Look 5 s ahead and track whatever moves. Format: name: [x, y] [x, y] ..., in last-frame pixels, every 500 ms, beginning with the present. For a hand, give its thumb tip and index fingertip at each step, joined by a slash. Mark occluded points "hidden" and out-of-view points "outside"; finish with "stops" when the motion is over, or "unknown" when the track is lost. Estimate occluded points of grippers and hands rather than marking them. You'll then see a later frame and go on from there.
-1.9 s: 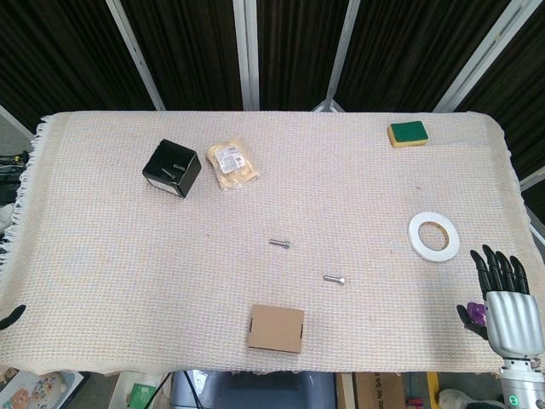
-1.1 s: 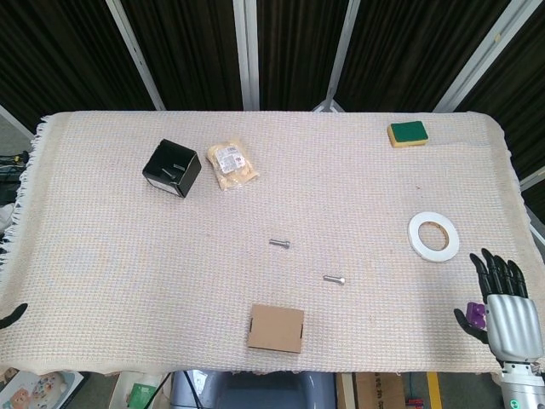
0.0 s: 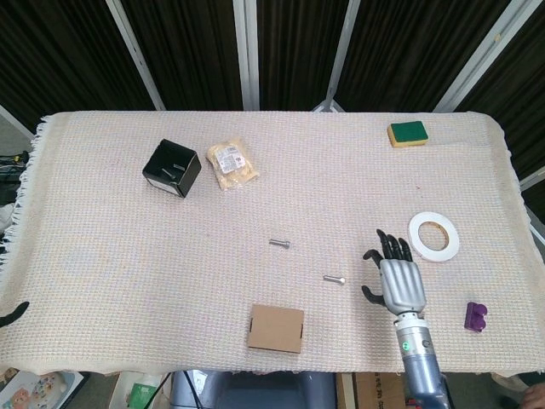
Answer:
silver bolt: [335, 279] [335, 279] [335, 279] [335, 279] [335, 279] [335, 279] [335, 280] [331, 278] [326, 272] [330, 264] [344, 256]
right robot hand: [364, 287]/[364, 258] [335, 279]/[335, 260] [328, 283]/[328, 267] [324, 285]/[325, 273] [325, 285]/[326, 275] [326, 283]/[327, 277] [327, 282]/[328, 278] [324, 280]/[325, 274] [321, 274]/[323, 268] [327, 267]/[330, 261] [342, 259]/[345, 253]

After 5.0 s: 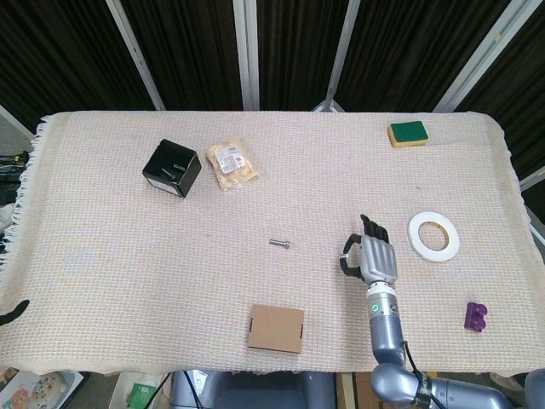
silver bolt: [344, 256] [355, 256] [355, 258] [356, 258] [356, 259] [356, 259] [355, 261] [355, 261] hidden [355, 261] [355, 261]
right robot hand: [342, 259]/[345, 253] [353, 258]/[356, 252] [353, 260]/[356, 255] [354, 260]/[357, 255] [355, 260]/[357, 254] [355, 260]/[356, 254] [353, 263]/[354, 253] [346, 269]/[348, 242] [312, 255]/[312, 225] [291, 251]/[293, 222] [281, 251]/[284, 228]

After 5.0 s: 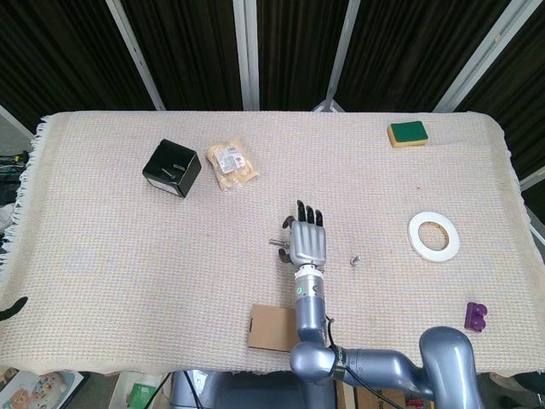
right robot hand: [281, 251]/[284, 228] [270, 252]/[272, 232] [270, 251]/[272, 234] [271, 249]/[273, 236] [272, 248]/[274, 237] [272, 247]/[275, 238] [275, 247]/[278, 240] [274, 247]/[276, 241] [272, 246]/[273, 240] [272, 244]/[275, 238] [276, 241]/[278, 234]

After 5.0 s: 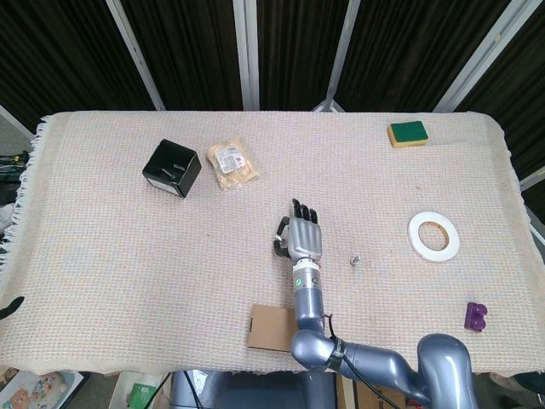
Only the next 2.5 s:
right robot hand: [276, 241]/[278, 234] [278, 240]/[280, 233] [279, 241]/[282, 234] [280, 243]/[282, 231] [279, 241]/[281, 225] [322, 231]/[324, 206]

